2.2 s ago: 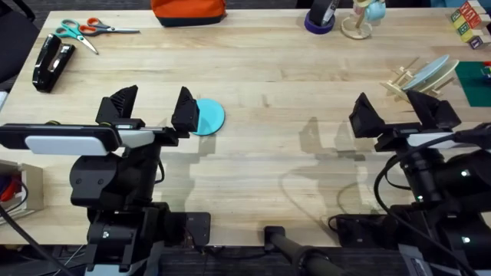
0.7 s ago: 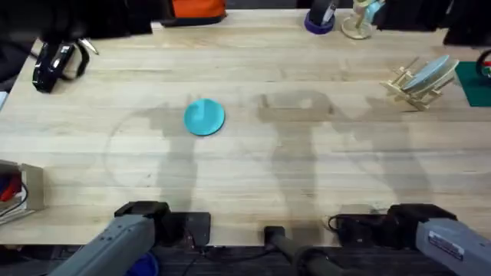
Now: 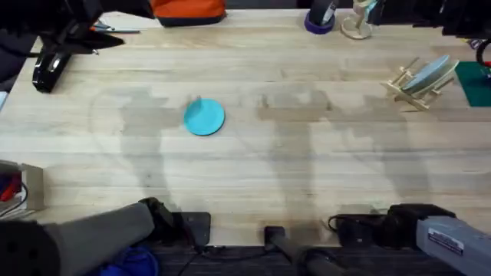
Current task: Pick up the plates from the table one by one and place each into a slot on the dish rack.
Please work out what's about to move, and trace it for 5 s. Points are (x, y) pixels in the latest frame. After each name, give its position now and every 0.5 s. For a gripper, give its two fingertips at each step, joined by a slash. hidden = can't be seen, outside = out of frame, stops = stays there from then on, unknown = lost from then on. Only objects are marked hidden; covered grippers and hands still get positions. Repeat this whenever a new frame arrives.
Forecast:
robot's left gripper: (121, 37)/(148, 11) (142, 46)/(163, 26) (160, 59)/(160, 59) (163, 64)/(163, 64) (176, 88)/(176, 88) (184, 100)/(184, 100) (193, 108)/(193, 108) (192, 110)/(192, 110) (192, 111)/(192, 111) stops

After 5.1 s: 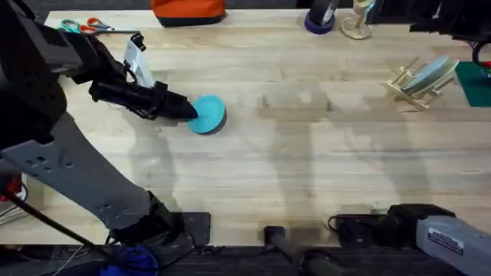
turquoise plate: (206, 114) (206, 114) (206, 114) (206, 114) (206, 114) (206, 114) (206, 114) (208, 111) (209, 108) (215, 101) (235, 77)
robot's left gripper: (195, 113)/(195, 113) (195, 113)/(195, 113) (195, 113)/(195, 113) (195, 113)/(195, 113) (195, 113)/(195, 113) (195, 113)/(195, 113) (195, 113)/(195, 113) (194, 113)/(194, 113) (194, 113)/(194, 113) (176, 100)/(176, 100) (139, 45)/(140, 45)
robot's right gripper: (372, 19)/(414, 26) (314, 39)/(348, 54) (266, 65)/(300, 80) (229, 89)/(259, 99) (213, 95)/(240, 105) (199, 103)/(225, 116) (203, 107)/(221, 117) (208, 117)/(208, 117) (208, 117)/(208, 117) (219, 106)/(219, 106) (239, 78)/(239, 78)

